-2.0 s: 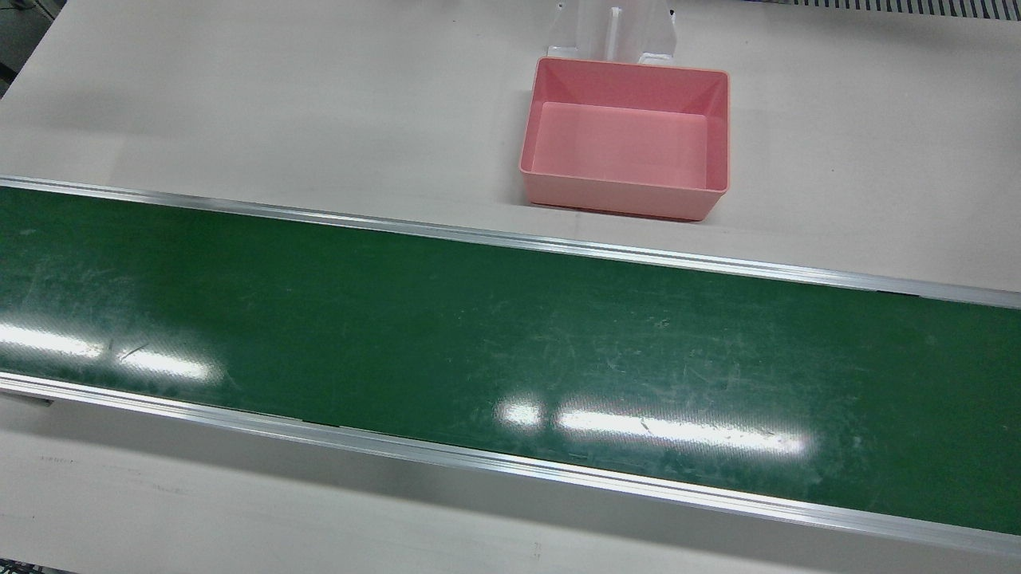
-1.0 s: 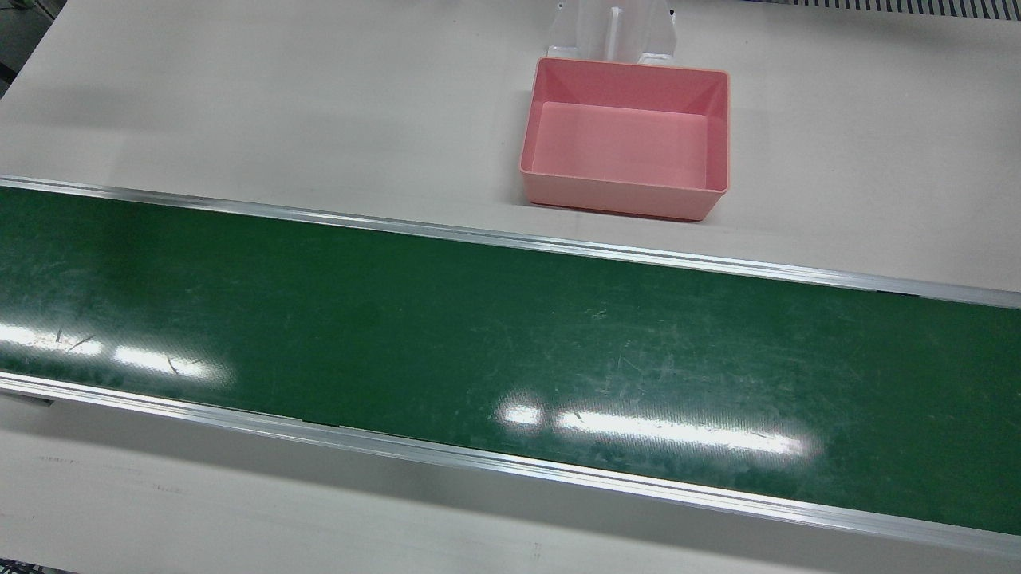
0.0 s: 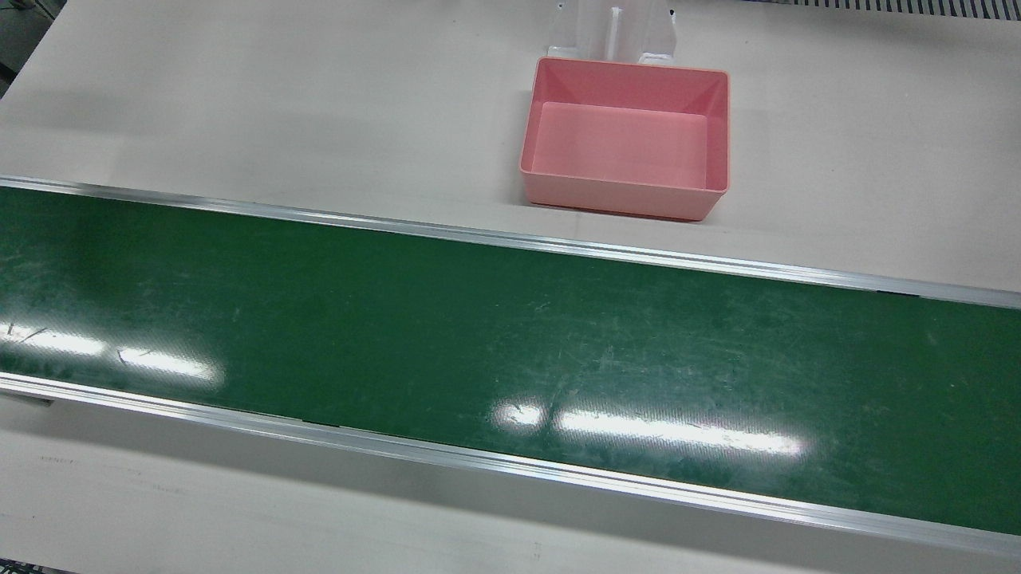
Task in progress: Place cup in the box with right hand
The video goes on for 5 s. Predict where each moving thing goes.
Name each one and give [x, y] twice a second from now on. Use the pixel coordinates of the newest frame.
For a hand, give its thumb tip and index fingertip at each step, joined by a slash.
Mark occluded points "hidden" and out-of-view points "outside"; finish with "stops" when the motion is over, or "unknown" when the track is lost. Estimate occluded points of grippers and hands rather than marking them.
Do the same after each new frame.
blue plastic cup: hidden hidden hidden hidden hidden hidden hidden [995, 402] [972, 397] [939, 392] [904, 387]
white five-fingered robot hand: outside outside outside outside [204, 226]/[152, 305] [260, 229]/[209, 323] [320, 232]/[270, 343] [380, 235]/[332, 364] [378, 225]/[331, 356] [368, 226]/[324, 350] [361, 236]/[319, 348]

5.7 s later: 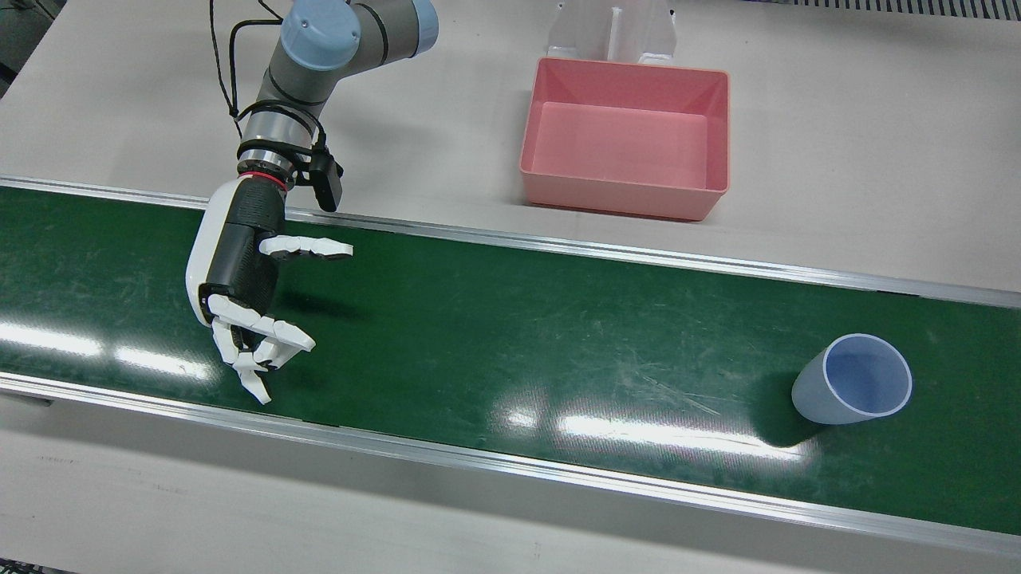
blue plastic cup: [853, 379] [817, 375] [780, 370] [744, 364] [708, 359] [672, 353] [635, 347] [600, 342] [564, 338] [528, 334] [492, 329]
white five-fingered robot hand: [349, 250]/[311, 346] [354, 249]/[308, 356] [359, 252]/[309, 361] [364, 257]/[312, 363] [369, 263]/[316, 365] [376, 257]/[326, 365] [385, 245]/[337, 365] [384, 244]/[333, 367] [383, 248]/[333, 368] stops

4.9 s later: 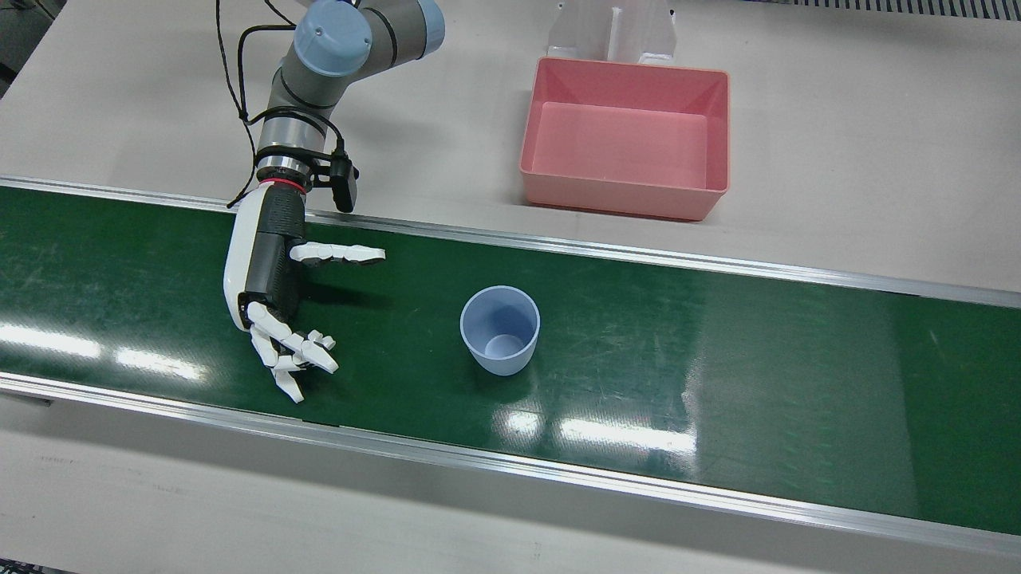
blue plastic cup: [499, 330] [464, 325] [429, 320] [403, 315] [377, 310] [351, 305] [349, 297] [357, 261] [415, 186] [532, 97] [603, 74]
white five-fingered robot hand: [381, 255]/[333, 370] [387, 258]/[339, 372] [393, 261]/[344, 374] [395, 262]/[347, 375] [397, 264]/[350, 375] [399, 265]/[353, 375] [398, 265]/[355, 356] [408, 230]/[368, 316] [445, 150]/[438, 241] [511, 52]/[578, 144] [586, 33]/[643, 113]

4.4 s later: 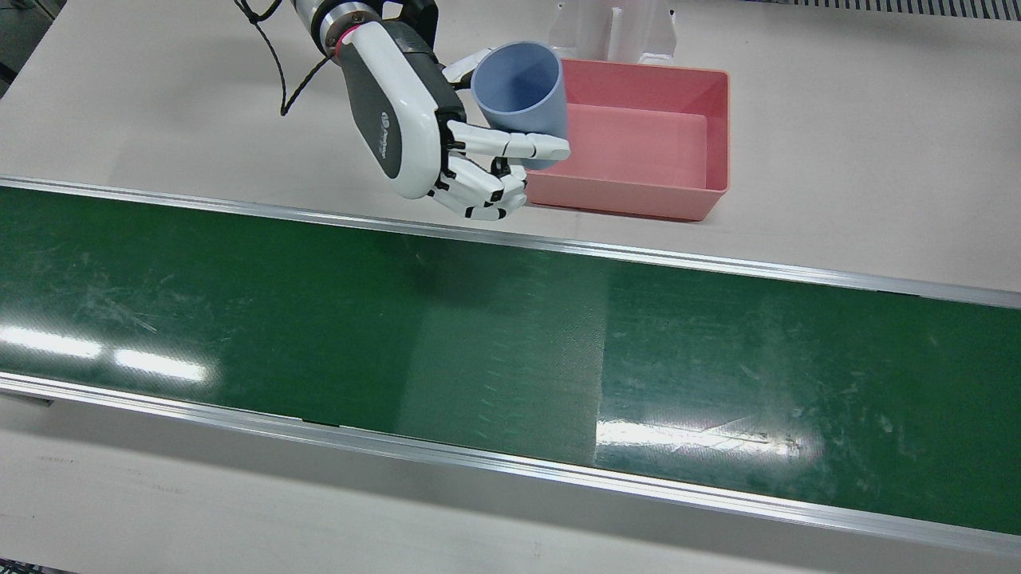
blue plastic cup: [520, 100] [591, 78] [655, 58] [647, 68] [632, 82] [606, 104] [580, 126] [568, 136] stops
white five-fingered robot hand: [498, 56]/[566, 150] [573, 37]/[632, 118] [641, 19]/[690, 90] [636, 23]/[677, 100] [606, 27]/[639, 117] [542, 32]/[564, 146] [478, 36]/[489, 174] outside outside outside outside

